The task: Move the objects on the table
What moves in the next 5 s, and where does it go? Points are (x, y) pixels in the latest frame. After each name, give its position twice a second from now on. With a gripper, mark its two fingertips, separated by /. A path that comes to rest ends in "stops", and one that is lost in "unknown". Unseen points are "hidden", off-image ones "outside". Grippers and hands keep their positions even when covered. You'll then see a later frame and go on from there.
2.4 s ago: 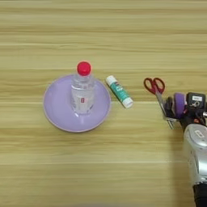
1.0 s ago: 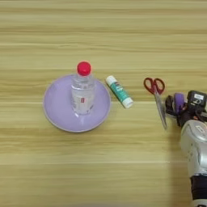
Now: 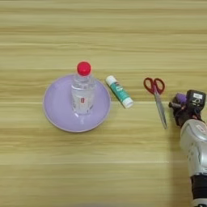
purple eraser: (179, 105) (172, 103) (164, 103) (159, 95) (151, 89) (141, 89) (136, 93) (136, 93) (140, 92) (138, 93) (138, 93)
red-handled scissors: (157, 97) (157, 97) (154, 96) (152, 96) (151, 95) (151, 95) (151, 95) (152, 95) stops
green and white glue stick: (119, 92) (119, 92) (119, 92) (119, 92) (120, 92) (119, 92) (117, 92) (114, 93) (112, 94) stops
black two-finger gripper: (175, 97)/(186, 100) (169, 95)/(180, 98) (158, 95)/(169, 96) (153, 89)/(164, 89) (145, 82)/(155, 81) (135, 81)/(145, 80) (129, 85)/(140, 83) (129, 84)/(145, 82) (133, 80)/(158, 76) (124, 81)/(154, 75) (121, 96)/(149, 83)

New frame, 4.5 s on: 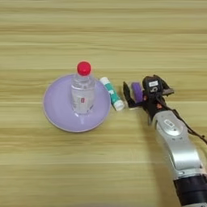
green and white glue stick: (112, 94) (112, 94) (112, 94) (112, 94) (112, 94) (111, 94) (111, 94) (111, 94) (108, 95) (111, 94) (125, 91)
lavender plate: (77, 103) (77, 103) (77, 103) (77, 103) (77, 103) (75, 103) (73, 102) (73, 102) (70, 104) stops
clear water bottle with red cap: (83, 90) (83, 90) (83, 90) (83, 90) (83, 90) (81, 89) (80, 88) (79, 88) (76, 89) stops
black two-finger gripper: (124, 81)/(154, 75) (121, 96)/(149, 83) (113, 107)/(138, 90) (112, 113)/(136, 95) (109, 110)/(133, 92) (107, 106)/(130, 89) (105, 104)/(128, 87) (106, 103)/(121, 92) (105, 103)/(117, 94) (110, 101)/(119, 95) (123, 99)/(133, 93)

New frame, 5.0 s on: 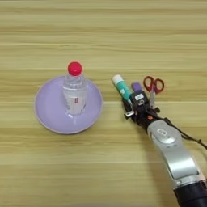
green and white glue stick: (125, 91) (143, 91) (161, 91) (179, 91) (180, 90) (179, 90) (174, 90) (171, 89) stops
black two-finger gripper: (123, 99)/(133, 93) (139, 98)/(150, 93) (156, 97)/(167, 93) (173, 96)/(184, 93) (172, 95)/(188, 92) (169, 94)/(193, 90) (165, 93)/(197, 89) (159, 89)/(194, 87) (158, 87)/(194, 85) (134, 89)/(165, 80) (102, 92)/(129, 75)

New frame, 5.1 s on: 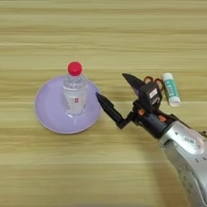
clear water bottle with red cap: (75, 90) (75, 90) (75, 90) (75, 90) (75, 90) (76, 90) (75, 89) (79, 85) (101, 66) (117, 60) (145, 57)
black two-finger gripper: (96, 93)/(122, 74) (72, 102)/(97, 81) (65, 102)/(88, 81) (59, 100)/(82, 79) (55, 103)/(79, 82) (60, 99)/(79, 84) (62, 97)/(79, 84) (66, 91)/(84, 80) (87, 71)/(106, 63) (103, 65)/(123, 59) (130, 60)/(151, 56)

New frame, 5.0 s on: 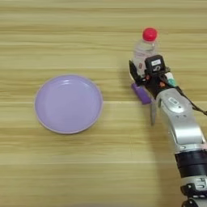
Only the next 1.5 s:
green and white glue stick: (171, 89) (171, 89) (177, 90) (174, 90)
clear water bottle with red cap: (145, 57) (181, 61) (202, 66) (205, 71)
black two-finger gripper: (130, 60)/(151, 56) (165, 63)/(187, 63) (185, 69)/(204, 70) (191, 74)/(205, 75)

